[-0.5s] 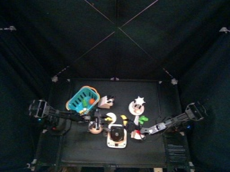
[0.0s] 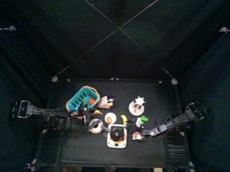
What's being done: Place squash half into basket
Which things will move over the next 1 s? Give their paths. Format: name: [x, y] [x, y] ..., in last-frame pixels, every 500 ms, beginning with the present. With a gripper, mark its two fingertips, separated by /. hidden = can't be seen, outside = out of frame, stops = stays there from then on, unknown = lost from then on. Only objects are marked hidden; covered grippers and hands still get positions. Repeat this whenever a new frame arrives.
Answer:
yellow squash half: [97, 112] [85, 103] [79, 106]
left gripper: [97, 111]/[97, 115] [85, 101]/[87, 105] [83, 98]/[88, 105]

